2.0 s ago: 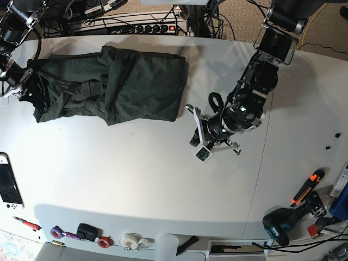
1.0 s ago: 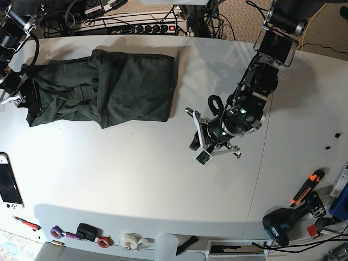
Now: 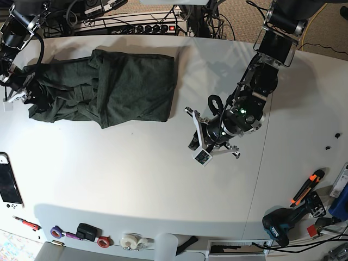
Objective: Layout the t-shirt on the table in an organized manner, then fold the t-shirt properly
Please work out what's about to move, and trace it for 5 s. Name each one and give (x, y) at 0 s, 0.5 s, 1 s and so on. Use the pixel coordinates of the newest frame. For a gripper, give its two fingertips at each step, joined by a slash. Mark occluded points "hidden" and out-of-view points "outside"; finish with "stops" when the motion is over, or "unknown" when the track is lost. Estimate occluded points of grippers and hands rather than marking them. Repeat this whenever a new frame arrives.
dark green t-shirt: (107, 89) (110, 89) (119, 89) (128, 90) (138, 88) (143, 87) stops
robot's left gripper: (194, 150)/(194, 150) (194, 150)/(194, 150) (194, 150)/(194, 150) (194, 150)/(194, 150) (194, 149)/(194, 149) (192, 149)/(192, 148) (192, 148)/(191, 148) (195, 150)/(189, 145) stops
robot's right gripper: (56, 99)/(54, 94) (56, 108)/(56, 107) (84, 124)/(83, 124) (106, 113)/(106, 113) (148, 95)/(147, 96) (170, 94)/(164, 98) (201, 75)/(195, 85) (142, 111)/(129, 117) (157, 110)/(151, 113) (156, 99)/(150, 103) (147, 92)/(134, 97)

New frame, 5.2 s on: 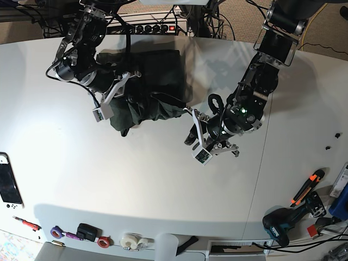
dark green t-shirt: (145, 88) (145, 88) (148, 87) (148, 86) (147, 84) (147, 84) (147, 86) (141, 90) (145, 96) (148, 100) (149, 101)
robot's left gripper: (195, 150)/(189, 145) (195, 150)/(189, 145) (195, 150)/(189, 145) (195, 151)/(189, 145) (184, 147)/(184, 147) (164, 68)/(164, 68) (161, 50)/(161, 50) (168, 88)/(168, 88) (179, 123)/(178, 122) (180, 148)/(180, 148) (148, 128)/(147, 128)
robot's right gripper: (142, 94)/(140, 95) (155, 78)/(154, 78) (161, 73)/(161, 73) (186, 31)/(184, 37) (156, 75)/(155, 76) (102, 132)/(102, 132) (136, 134)/(135, 134) (119, 106)/(119, 106) (126, 95)/(126, 95) (59, 129)/(59, 129) (118, 103)/(118, 103)

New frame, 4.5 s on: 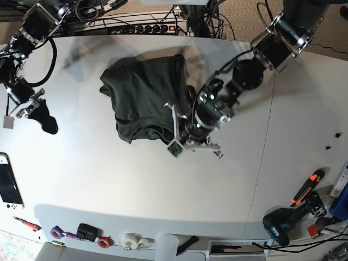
dark green t-shirt: (148, 100) (149, 101) (150, 101) (150, 102) (150, 102) (150, 101) (156, 95) (156, 91) (156, 91) (156, 91) (138, 93)
robot's left gripper: (180, 150)/(179, 150) (150, 127)/(150, 126) (164, 132)/(163, 131) (165, 148)/(165, 148) (142, 94)/(142, 94) (151, 94)/(150, 93) (163, 78)/(162, 77) (146, 84)/(146, 83) (205, 164)/(205, 164) (224, 162)/(223, 162) (225, 159)/(225, 159)
robot's right gripper: (59, 129)/(59, 129) (121, 100)/(121, 100) (125, 78)/(125, 78) (119, 89)/(118, 89) (114, 127)/(114, 127) (135, 128)/(135, 128) (119, 135)/(119, 135) (142, 146)/(142, 146) (166, 106)/(166, 106) (163, 90)/(163, 90) (129, 80)/(129, 80)

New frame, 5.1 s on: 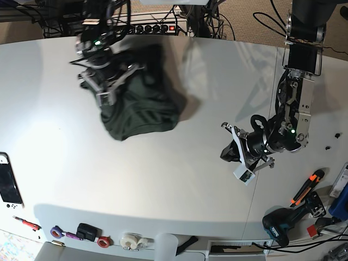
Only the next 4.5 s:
dark green t-shirt: (135, 94) (46, 85) (41, 81) (39, 78) stops
robot's left gripper: (225, 160)/(225, 159) (225, 159)/(225, 159) (230, 159)/(230, 159) (232, 161)/(232, 161) (225, 169)/(225, 169) (307, 109)/(307, 109) (291, 47)/(291, 47) outside (265, 5)/(265, 5) (237, 17)/(237, 17)
robot's right gripper: (121, 82)/(121, 82) (42, 70)/(42, 70) (7, 74)/(7, 74) outside (48, 102)/(48, 102) (69, 46)/(68, 46) outside outside outside (140, 19)/(139, 19)

